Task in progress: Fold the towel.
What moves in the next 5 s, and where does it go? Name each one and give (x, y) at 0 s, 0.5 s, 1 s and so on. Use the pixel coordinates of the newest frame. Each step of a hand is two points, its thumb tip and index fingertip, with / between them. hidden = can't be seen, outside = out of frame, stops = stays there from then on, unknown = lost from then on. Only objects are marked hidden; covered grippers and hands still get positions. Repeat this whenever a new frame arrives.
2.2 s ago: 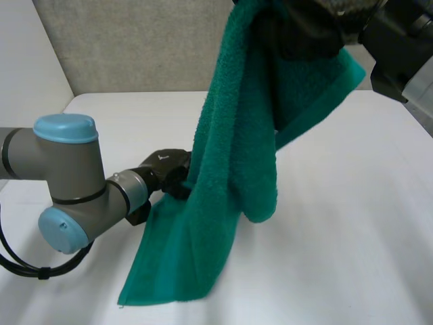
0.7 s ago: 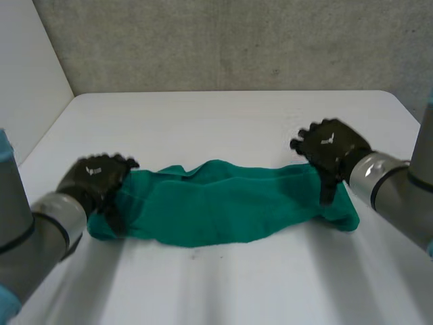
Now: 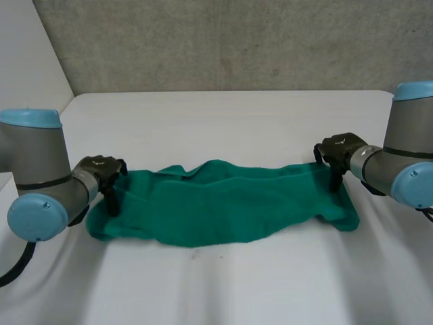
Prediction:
green towel: (223, 204) (224, 201) (230, 196) (236, 189) (247, 175) (279, 137) (269, 146) (231, 168) (234, 66) (222, 170) (222, 177)
left hand: (115, 213)/(125, 173) (115, 210)/(123, 183) (122, 209)/(129, 185) (123, 204)/(131, 172) (119, 198)/(128, 163) (128, 220)/(135, 188) (110, 196)/(114, 184) (105, 193)/(108, 181) outside (104, 204)/(110, 181) (106, 226)/(120, 174)
right hand: (334, 190)/(319, 162) (340, 173)/(329, 155) (341, 149)/(331, 136) (353, 131)/(344, 116) (375, 101)/(369, 85) (380, 26)/(386, 8) (393, 42)/(394, 33) (384, 178)/(373, 164) outside (349, 189)/(338, 170) (354, 198)/(342, 175)

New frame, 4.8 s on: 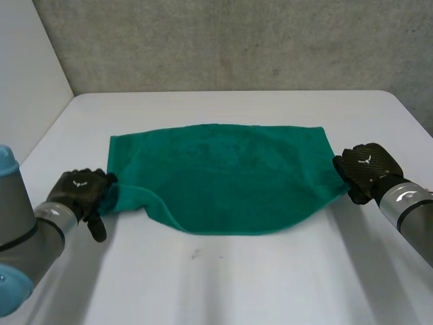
green towel: (222, 177) (222, 177) (220, 154) (231, 179) (230, 109) (229, 160) (242, 209) (240, 194) (240, 196) (258, 198) (317, 206)
left hand: (100, 238)/(115, 179) (116, 207)/(127, 167) (83, 156)/(91, 140) (91, 159)/(99, 144) (81, 111)/(86, 97) (102, 171)/(108, 158) (95, 219)/(108, 195) (114, 182)/(122, 156) (116, 186)/(126, 131) (119, 208)/(126, 150) (118, 210)/(126, 150)
right hand: (353, 196)/(340, 174) (356, 200)/(344, 177) (405, 140)/(397, 125) (395, 152)/(383, 137) (390, 106)/(381, 91) (369, 176)/(359, 162) (407, 206)/(391, 188) (373, 166)/(361, 142) (381, 167)/(370, 116) (381, 224)/(365, 182) outside

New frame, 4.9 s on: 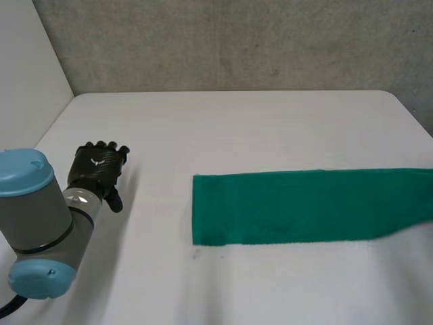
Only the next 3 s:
green towel: (332, 206) (260, 207) (258, 207) (259, 207) (261, 208) (245, 207) (235, 211)
left hand: (117, 209)/(125, 150) (121, 213)/(130, 152) (130, 215)/(141, 155) (136, 219)/(148, 158) (136, 221)/(149, 160) (135, 210)/(146, 146) (182, 213)/(191, 151)
right hand: outside (200, 214)/(192, 200) (310, 206)/(285, 156) (338, 237)/(322, 202) (339, 229)/(327, 204) (268, 215)/(256, 194) (249, 211)/(232, 171)

